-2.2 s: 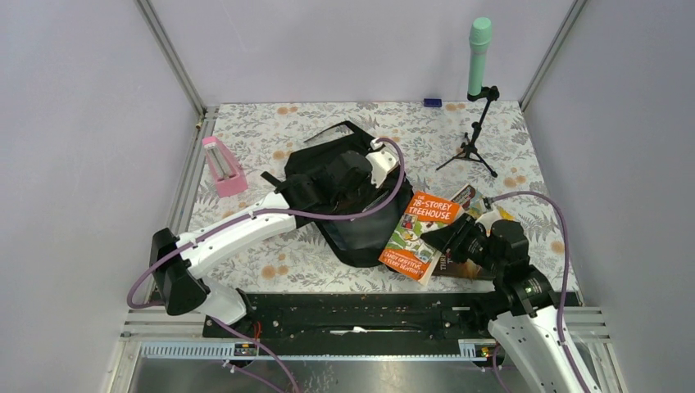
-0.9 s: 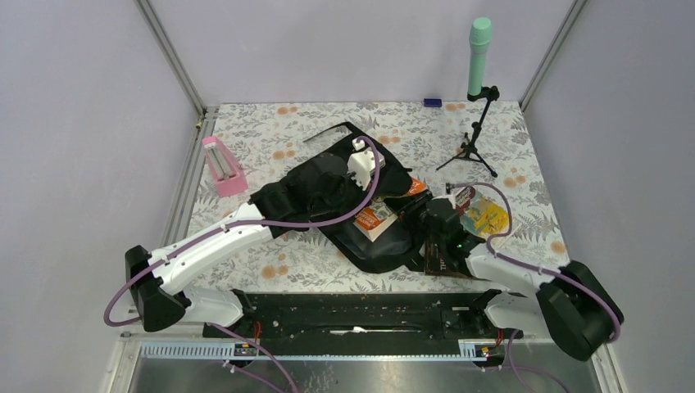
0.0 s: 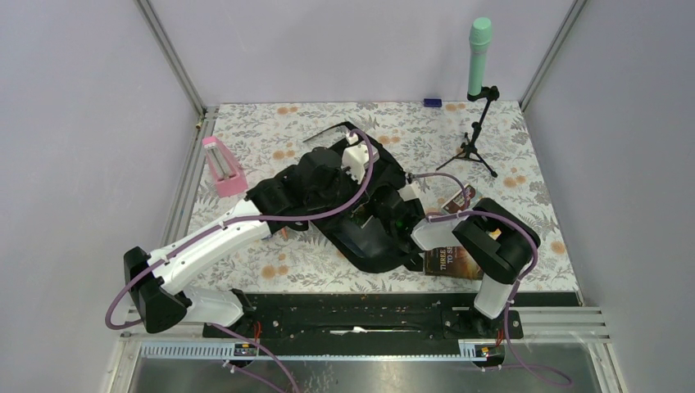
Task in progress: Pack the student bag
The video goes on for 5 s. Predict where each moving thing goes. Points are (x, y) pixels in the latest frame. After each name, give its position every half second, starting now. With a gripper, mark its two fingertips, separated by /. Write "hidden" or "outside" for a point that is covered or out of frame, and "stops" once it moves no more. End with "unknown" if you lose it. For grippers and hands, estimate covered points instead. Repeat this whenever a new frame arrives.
yellow and teal book: (478, 216) (478, 216) (478, 216) (478, 216) (478, 216) (478, 216) (478, 216) (478, 216) (475, 213) (470, 207) (478, 199)
robot's left gripper: (368, 199)/(368, 199) (367, 199)/(367, 199) (365, 198)/(365, 198) (362, 195)/(362, 195) (360, 195)/(360, 195) (364, 197)/(364, 197) (364, 198)/(364, 198) (363, 197)/(363, 197) (361, 195)/(361, 195) (360, 194)/(360, 194) (356, 191)/(356, 191)
robot's right gripper: (359, 185)/(362, 190) (361, 188)/(375, 200) (379, 203)/(396, 215) (422, 214)/(445, 225) (460, 220)/(489, 237) (491, 224)/(508, 251) (502, 227)/(513, 255) (499, 216)/(508, 241) (499, 216)/(503, 236) (495, 223)/(495, 224) (507, 206)/(508, 209)

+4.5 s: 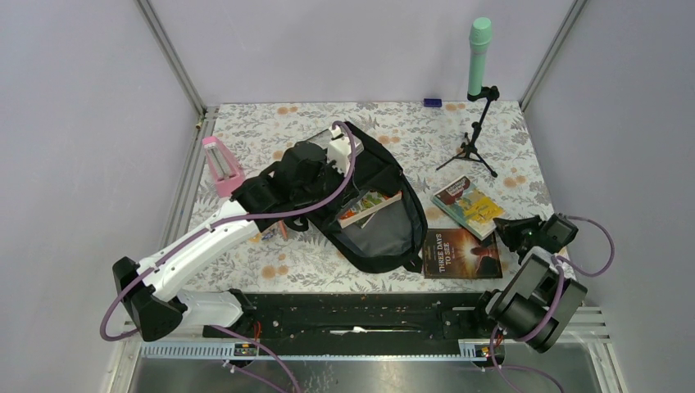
orange Treehouse book: (363, 199) (363, 198) (363, 197) (360, 195) (357, 194) (355, 195) (352, 194) (351, 193) (349, 193) stops
yellow and teal book: (469, 206) (479, 199) (467, 173) (429, 194) (423, 210) (410, 210) (398, 203) (393, 197) (389, 191) (381, 190) (371, 190)
robot's left gripper: (359, 194)/(359, 194) (356, 190)/(356, 190) (349, 181)/(349, 181) (340, 167)/(340, 167) (339, 159)/(339, 159) (346, 155)/(346, 155) (347, 161)/(347, 161) (345, 161)/(345, 161) (345, 157)/(345, 157) stops
robot's right gripper: (496, 222)/(496, 223) (509, 204)/(510, 207) (497, 175)/(499, 178) (459, 188)/(462, 191) (454, 204)/(456, 206) (439, 210)/(441, 213) (429, 198)/(430, 201) (423, 191)/(425, 194) (419, 184)/(420, 187) (414, 180)/(416, 183) (401, 184)/(402, 187)

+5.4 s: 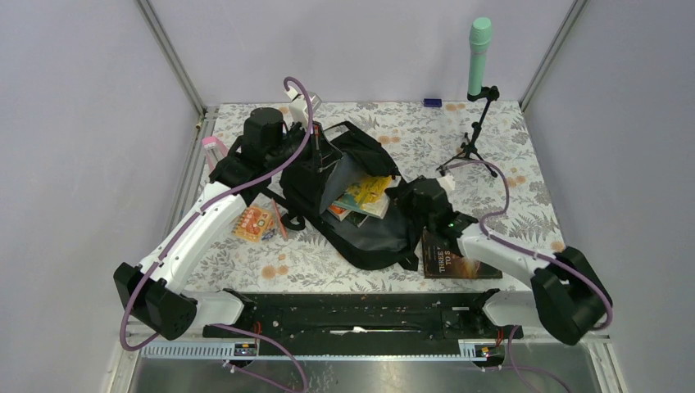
yellow and teal book: (362, 193) (346, 190) stops
dark Three Days to See book: (463, 253) (463, 253) (463, 253) (463, 253) (463, 253) (463, 253) (461, 250) (454, 238) (448, 229) stops
robot's left gripper: (343, 154)/(343, 154) (343, 154)/(343, 154) (339, 152)/(339, 152) (333, 158)/(333, 158) (332, 162)/(332, 162) (330, 163)/(330, 163) (329, 162)/(329, 162) stops
robot's right gripper: (388, 190)/(391, 193) (362, 183)/(364, 186) (360, 180)/(373, 190) (391, 198)/(411, 209) (459, 230)/(483, 253) (468, 249)/(487, 277) (463, 258)/(479, 282) (459, 235)/(474, 253) (472, 206)/(497, 223) (472, 210)/(496, 224) (461, 214)/(480, 228)

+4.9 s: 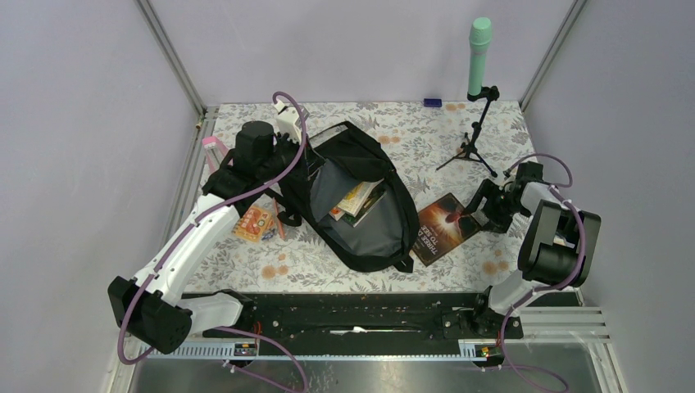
dark Three Days to See book: (443, 229) (433, 225) (423, 220) (415, 215) (407, 209) (411, 197) (424, 189) (397, 219) (351, 229) (339, 218) (343, 214)
robot's right gripper: (462, 214)/(481, 228) (455, 208)/(466, 220) (452, 201)/(457, 209) (435, 197)/(440, 203) (417, 194)/(420, 198) (427, 182)/(427, 182) (445, 175)/(446, 176) (411, 200)/(411, 201) (360, 208)/(361, 208) (357, 206)/(357, 206) (367, 204)/(367, 205)

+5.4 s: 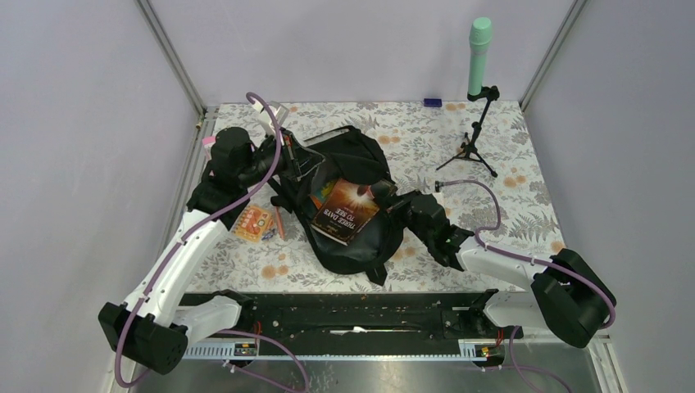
dark Three Days to See book: (346, 211) (347, 214) (345, 214) (339, 207) (333, 203) (328, 198) hidden hidden hidden (326, 201) (326, 202)
robot's left gripper: (324, 156)/(324, 156) (321, 151)/(321, 151) (321, 147)/(321, 147) (320, 151)/(320, 151) (321, 154)/(321, 154) (321, 163)/(321, 163) (319, 170)/(319, 170) (344, 214)/(344, 214) (316, 183)/(316, 183) (310, 178)/(310, 178) (308, 177)/(308, 177)
robot's right gripper: (377, 199)/(377, 200) (378, 205)/(379, 206) (372, 211)/(372, 212) (353, 184)/(353, 185) (348, 183)/(349, 184) (343, 178)/(347, 182) (355, 195)/(374, 200) (392, 207)/(410, 211) (382, 221)/(395, 220) (360, 194)/(372, 195) (365, 192)/(378, 195)

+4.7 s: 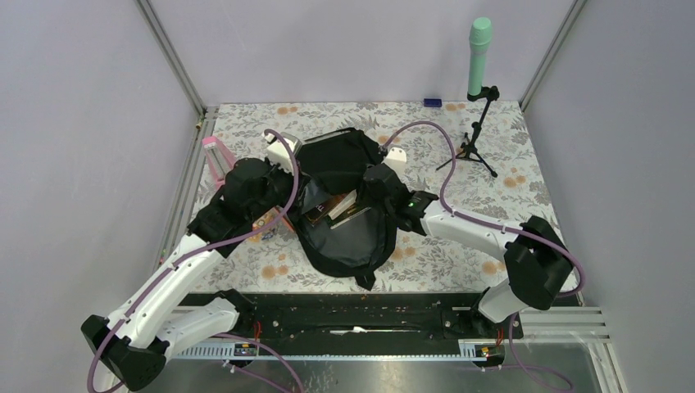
robot's left gripper: (309, 177)/(309, 177) (308, 178)/(308, 178) (309, 178)/(309, 178) (310, 178)/(310, 178) (315, 183)/(315, 183) (318, 183)/(318, 183) (318, 181)/(318, 181) (318, 181)/(318, 181) (319, 182)/(319, 182) (321, 187)/(321, 187) (327, 206)/(327, 206)
robot's right gripper: (358, 188)/(370, 190) (370, 192)/(385, 196) (375, 190)/(390, 193) (392, 179)/(392, 179) (401, 181)/(401, 181) (380, 194)/(389, 194) (374, 185)/(383, 188) (377, 177)/(387, 181) (384, 177)/(384, 177) (385, 188)/(385, 188) (384, 212)/(384, 212)

